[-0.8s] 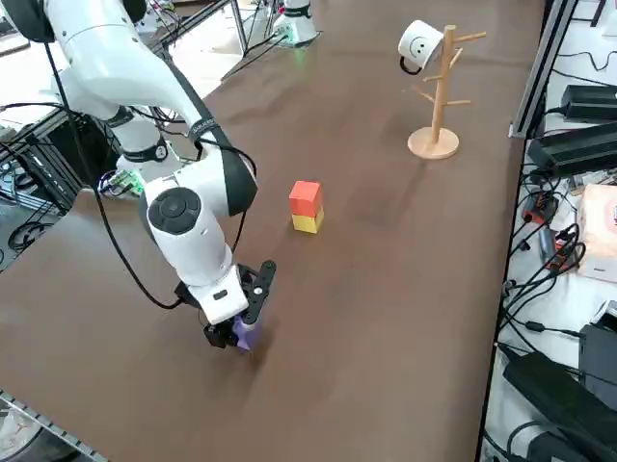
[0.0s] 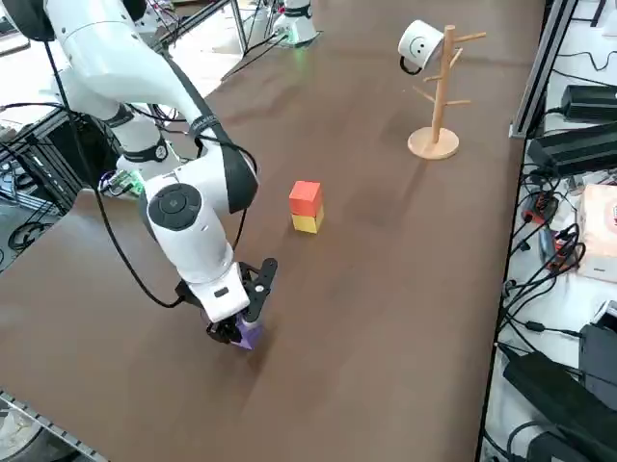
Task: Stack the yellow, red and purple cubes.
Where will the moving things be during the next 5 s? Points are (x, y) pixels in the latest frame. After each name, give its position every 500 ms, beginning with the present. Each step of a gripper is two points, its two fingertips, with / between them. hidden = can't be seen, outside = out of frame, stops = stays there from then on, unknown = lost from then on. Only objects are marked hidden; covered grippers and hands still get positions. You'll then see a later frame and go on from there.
purple cube: (247, 333) (252, 301) (260, 267) (274, 227) (288, 187) (295, 182) (299, 180) stops
gripper: (238, 338)/(248, 313) (244, 317)/(253, 293) (252, 271)/(259, 247) (267, 220)/(275, 199) (284, 193)/(293, 174) (292, 187)/(302, 169) (295, 184)/(304, 167) stops

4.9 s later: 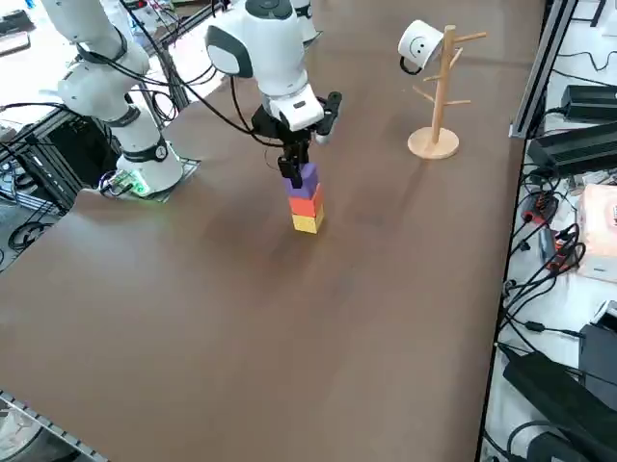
gripper: (298, 186)/(304, 169) (298, 187)/(305, 169) (297, 188)/(305, 169) (295, 190)/(307, 163) (295, 190)/(307, 163) (296, 183)/(308, 156) (285, 152)/(298, 124) (268, 96)/(282, 66) (256, 50)/(280, 23) (255, 29)/(283, 9) (273, 47)/(299, 28)

